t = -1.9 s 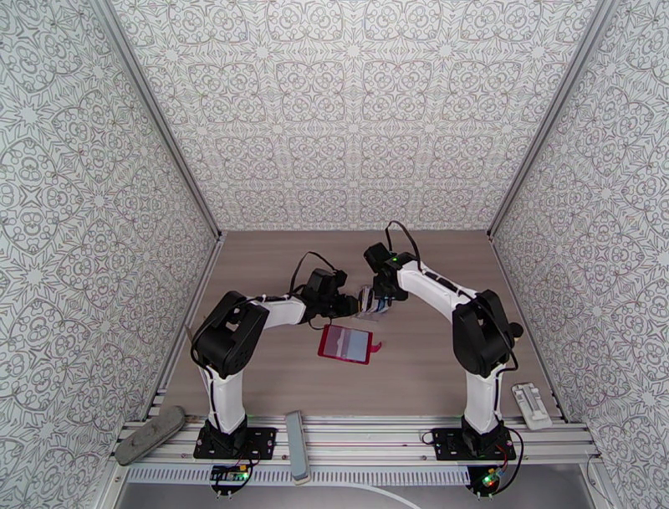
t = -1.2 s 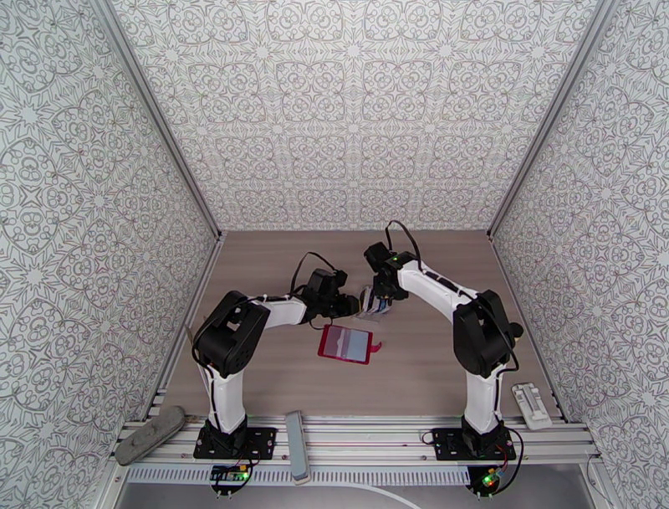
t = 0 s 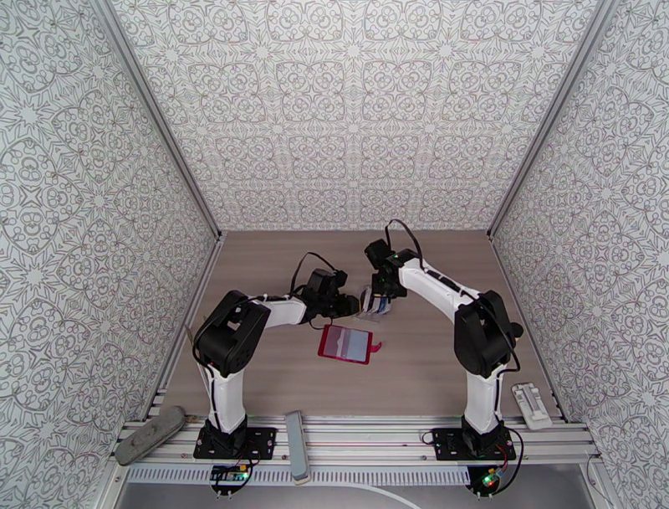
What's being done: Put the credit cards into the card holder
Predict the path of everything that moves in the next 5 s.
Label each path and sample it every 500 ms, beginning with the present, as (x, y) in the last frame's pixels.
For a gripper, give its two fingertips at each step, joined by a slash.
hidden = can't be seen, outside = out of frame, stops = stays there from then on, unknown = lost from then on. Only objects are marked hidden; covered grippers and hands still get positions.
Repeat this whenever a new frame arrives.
blue credit card: (383, 303) (382, 303) (382, 303) (382, 303) (382, 303) (380, 301) (379, 299) (378, 294) (379, 289) (384, 283) (384, 297)
left gripper: (360, 303)/(359, 310) (360, 303)/(359, 310) (360, 303)/(359, 310) (360, 303)/(359, 310) (360, 303)/(359, 310) (359, 302)/(358, 309) (358, 301)/(357, 309) (358, 300)/(356, 308) (357, 299)/(356, 307) (353, 295)/(352, 304) (341, 313)/(340, 321)
right gripper: (376, 298)/(388, 301) (374, 301)/(386, 303) (372, 303)/(383, 305) (371, 305)/(382, 307) (371, 307)/(382, 310) (370, 305)/(381, 307) (368, 302)/(380, 304) (369, 297)/(379, 298) (374, 290)/(380, 291) (380, 283)/(384, 287) (385, 296)/(387, 301)

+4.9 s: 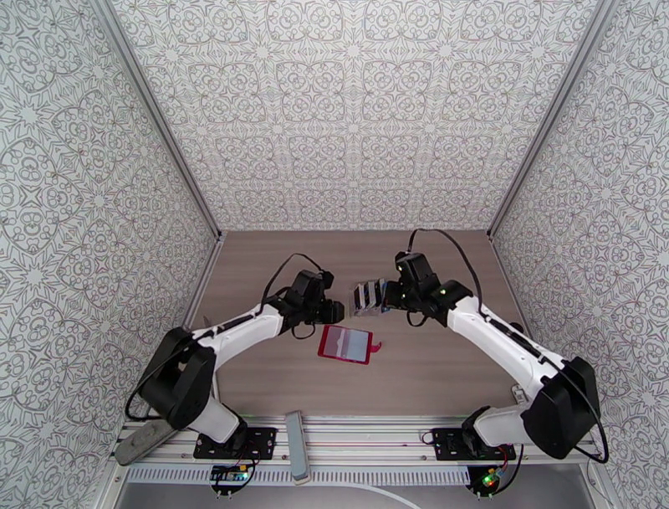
blue credit card: (386, 294) (377, 306) (368, 317) (363, 324) (360, 331) (360, 341) stops
left gripper: (344, 308)/(343, 316) (331, 332)/(330, 339) (330, 335)/(329, 344) (333, 337)/(332, 346) stops
right gripper: (386, 294)/(388, 298) (380, 305)/(382, 309) (372, 316)/(373, 320) (367, 322)/(368, 326) (363, 329)/(364, 333) (363, 338)/(363, 343) stops

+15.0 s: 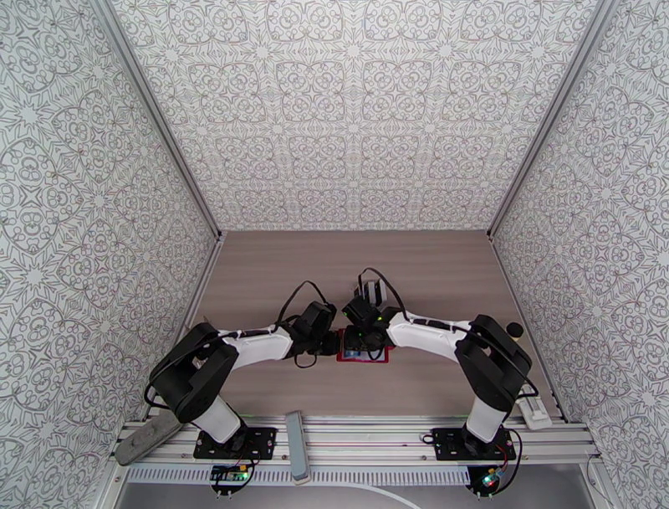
left gripper: (341, 339)/(340, 349) (340, 339)/(339, 349) (339, 339)/(338, 348) (336, 336)/(335, 346) (338, 339)/(337, 348) (341, 344)/(340, 354) (341, 348)/(340, 357) (343, 349)/(342, 358) (348, 348)/(347, 358) stops
right gripper: (346, 344)/(353, 351) (345, 344)/(352, 352) (344, 345)/(351, 352) (348, 341)/(354, 349) (354, 337)/(360, 344) (357, 335)/(362, 342) (359, 335)/(363, 342) (358, 336)/(363, 344) (357, 336)/(361, 343) (353, 335)/(355, 343) (351, 336)/(353, 344)

